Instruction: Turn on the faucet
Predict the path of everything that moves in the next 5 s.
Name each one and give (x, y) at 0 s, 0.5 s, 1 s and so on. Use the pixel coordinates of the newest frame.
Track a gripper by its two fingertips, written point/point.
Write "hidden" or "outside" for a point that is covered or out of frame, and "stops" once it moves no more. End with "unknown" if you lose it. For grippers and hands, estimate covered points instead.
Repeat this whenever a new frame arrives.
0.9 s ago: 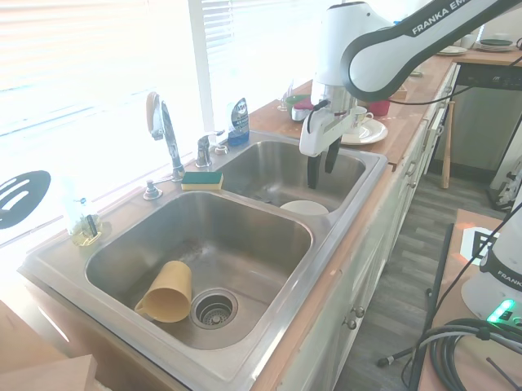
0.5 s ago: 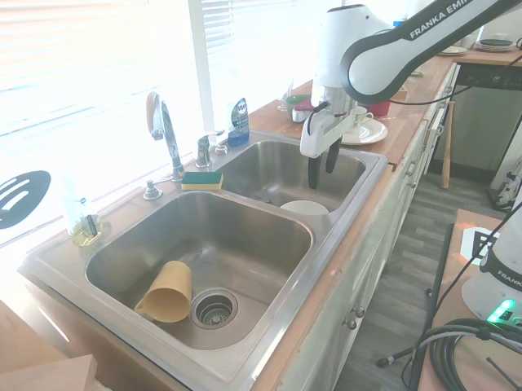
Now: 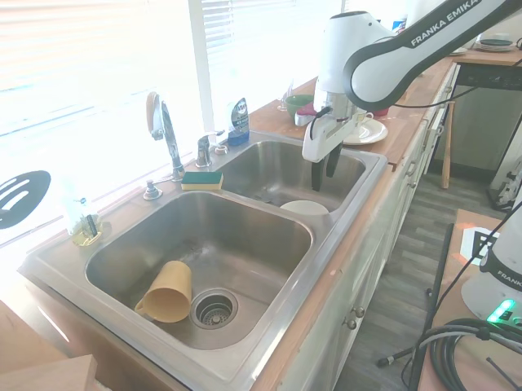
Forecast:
gripper: (331, 176)/(318, 191) (321, 176)/(313, 184) (265, 162)/(263, 164) (228, 151)/(228, 151) (213, 146)/(213, 146) (204, 144)/(204, 144) (208, 148)/(208, 148) (223, 147)/(223, 147) (216, 134)/(216, 134) (205, 121)/(205, 121) (200, 119)/(200, 119)

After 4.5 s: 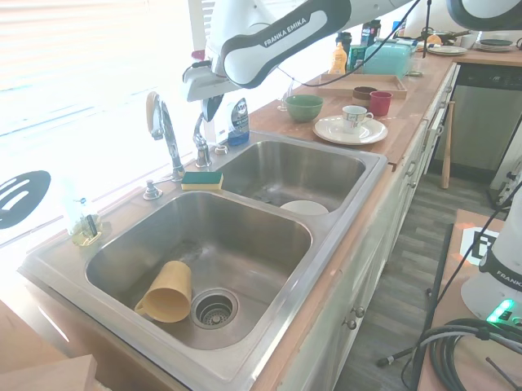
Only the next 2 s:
gripper: (205, 121)/(205, 121) (200, 119)/(200, 119) (236, 156)/(236, 156) (280, 161)/(280, 161) (336, 189)/(336, 190)

